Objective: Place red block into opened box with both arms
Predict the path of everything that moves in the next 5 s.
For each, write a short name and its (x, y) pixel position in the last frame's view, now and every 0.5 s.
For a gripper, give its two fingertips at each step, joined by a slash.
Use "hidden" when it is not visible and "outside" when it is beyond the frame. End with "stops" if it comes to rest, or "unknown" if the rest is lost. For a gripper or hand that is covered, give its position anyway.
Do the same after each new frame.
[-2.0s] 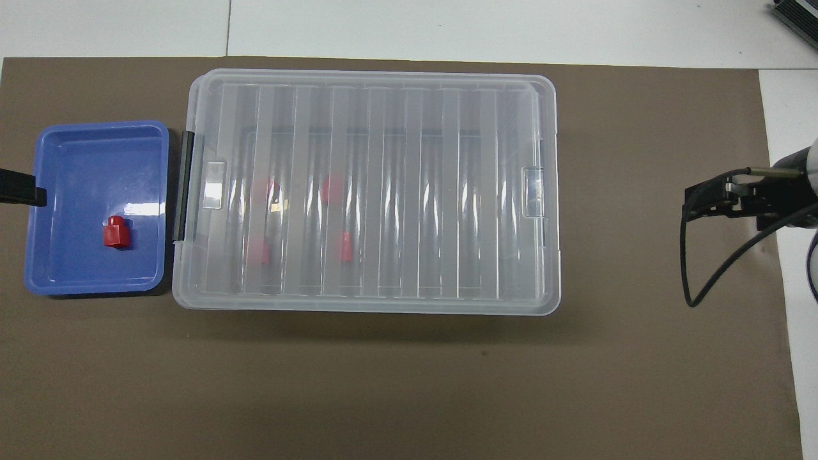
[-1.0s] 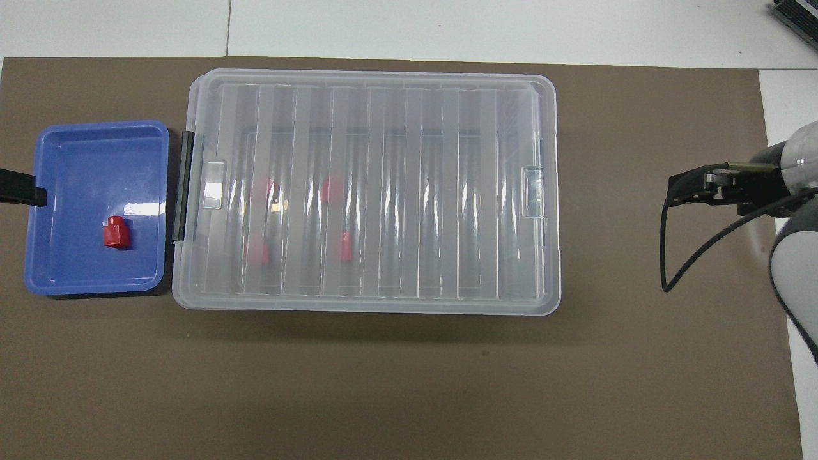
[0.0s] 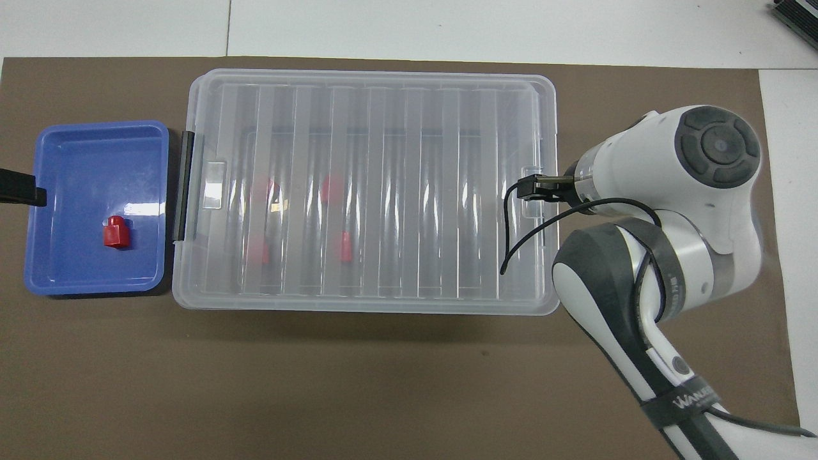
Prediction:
clear ribbed plastic lid: (372, 192) (372, 192) (388, 192) (420, 192) (463, 194) (501, 195) (509, 195) stops
red block: (116, 233) (116, 233) (116, 233) (116, 233) (116, 233) (116, 233) (116, 232) (114, 230) (105, 226) (97, 203) (241, 190)
robot's left gripper: (36, 196)/outside (36, 196)/outside (37, 198)/outside (35, 194)/outside (87, 192)/(34, 205) (122, 221)/(72, 228) (139, 237)/(92, 235) (133, 235)/(108, 234) (105, 231)/(87, 230) (119, 194)/(97, 203) (257, 181)/(239, 192)
robot's right gripper: (583, 199)/(530, 195) (593, 201)/(540, 199) (623, 194)/(571, 198) (648, 188)/(597, 198) (676, 182)/(628, 201) (714, 182)/(670, 208) (716, 182)/(672, 209) (726, 193)/(675, 212) (717, 204)/(656, 209) (743, 202)/(675, 195) (748, 209)/(681, 199)

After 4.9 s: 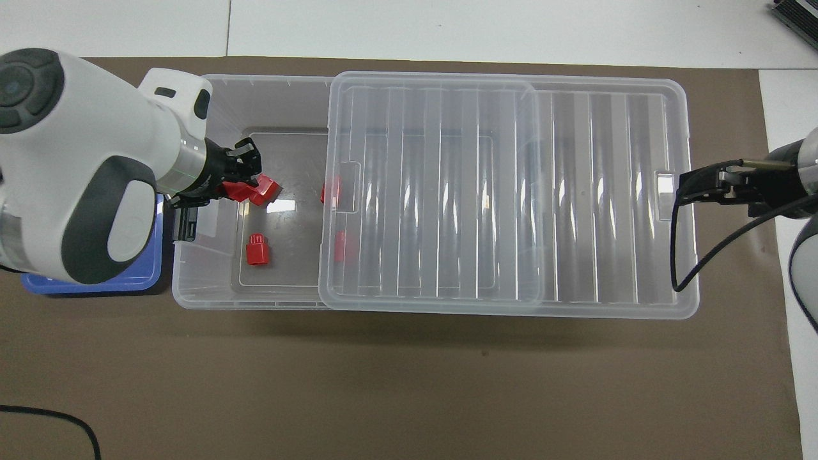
red block: (238, 189) (267, 194) (294, 200) stops
robot's left gripper: (250, 180)/(231, 191) (280, 191)/(263, 199) (298, 193)/(282, 201) (297, 204)/(282, 211) (298, 205)/(283, 212) (305, 202)/(275, 216) (295, 199)/(265, 212) (279, 193)/(247, 208) (216, 185)/(176, 199) (79, 202)/(24, 208) (31, 218)/outside
robot's right gripper: (749, 209)/(681, 199) (742, 212)/(675, 202) (741, 214)/(675, 204) (740, 215)/(674, 205) (739, 217)/(673, 207) (738, 218)/(672, 208) (753, 219)/(687, 208) (755, 219)/(690, 207) (758, 215)/(693, 203) (770, 202)/(730, 194) (727, 182)/(726, 182)

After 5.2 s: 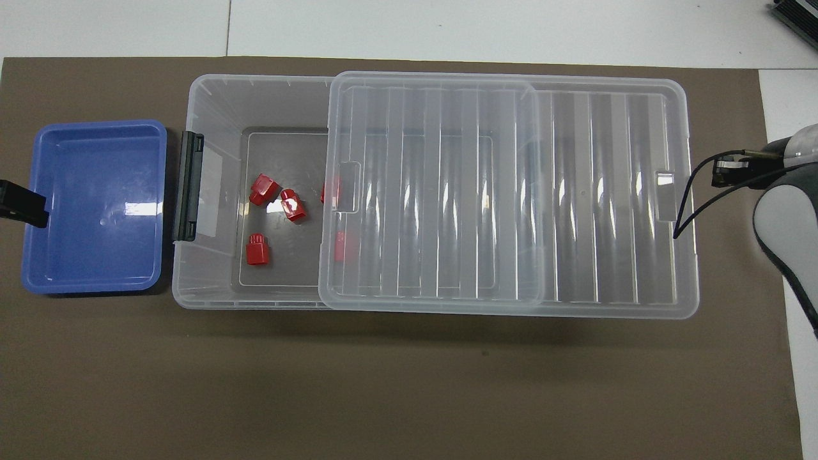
clear ribbed plastic lid: (509, 195) (508, 195) (452, 194) (421, 193) (389, 193) (377, 192) (372, 192) stops
robot's left gripper: (36, 219)/outside (6, 216)/outside (27, 214)/outside (7, 206)/outside (29, 210)/outside (44, 225)/outside (37, 227)/outside (46, 217)/outside (36, 219)/outside stops
robot's right gripper: (717, 181)/(716, 181) (681, 178)/(680, 178) (638, 184)/(637, 184) (588, 191)/(588, 191) (573, 194)/(572, 194) (563, 196)/(563, 196) (559, 197)/(558, 198) (560, 198)/(559, 198) (605, 204)/(604, 204) (702, 210)/(658, 206) (764, 209)/(692, 201)

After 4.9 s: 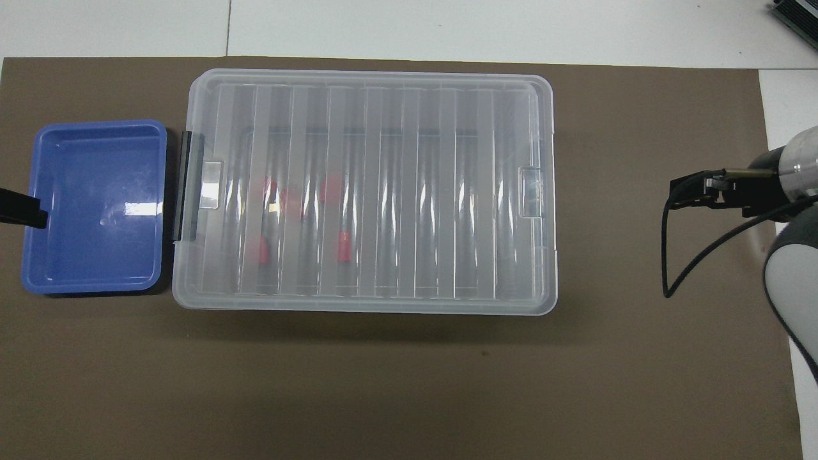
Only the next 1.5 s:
robot's right gripper: (760, 208)/(689, 201) (767, 217)/(694, 209) (766, 221)/(693, 214) (765, 228)/(692, 221)

